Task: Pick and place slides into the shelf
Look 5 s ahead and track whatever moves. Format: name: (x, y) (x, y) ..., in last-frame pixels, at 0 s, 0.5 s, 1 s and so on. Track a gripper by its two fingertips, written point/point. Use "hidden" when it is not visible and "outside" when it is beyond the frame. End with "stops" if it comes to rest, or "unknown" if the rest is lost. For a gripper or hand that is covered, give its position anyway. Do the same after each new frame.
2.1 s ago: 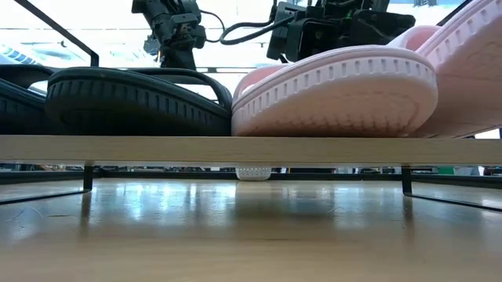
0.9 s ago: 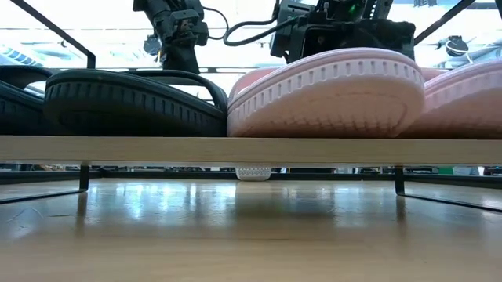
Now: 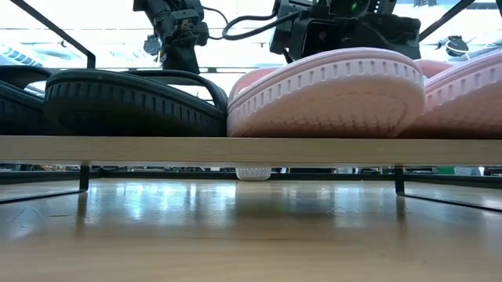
robot's left gripper: (195, 81)/(198, 76) (195, 81)/(198, 76) (195, 81)/(198, 76) (195, 82)/(197, 77) (184, 89)/(187, 85) (173, 74)/(176, 68) outside outside outside outside outside
robot's right gripper: (395, 94)/(395, 95) (386, 90)/(381, 105) (385, 87)/(374, 119) (361, 99)/(354, 128) (318, 103)/(315, 127) (291, 82)/(291, 97) (333, 2)/(333, 14) outside outside outside outside

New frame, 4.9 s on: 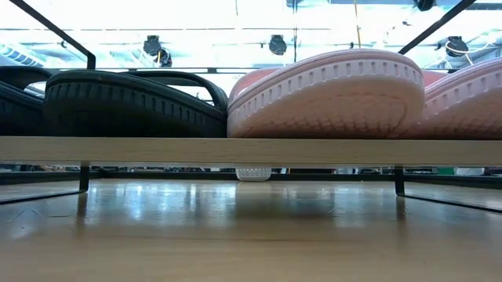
robot's left gripper: outside outside outside outside outside (113, 20)/(105, 6) (111, 42)/(105, 30) (105, 40)/(99, 28) (109, 67)/(104, 57) (113, 67)/(107, 57) (117, 78)/(111, 69)
robot's right gripper: outside outside outside (376, 17)/(373, 33) (391, 7)/(387, 24) (379, 14)/(375, 29) (375, 43)/(370, 57) (390, 61)/(385, 74) (388, 77)/(384, 88) (381, 92)/(377, 102) (381, 94)/(377, 104)

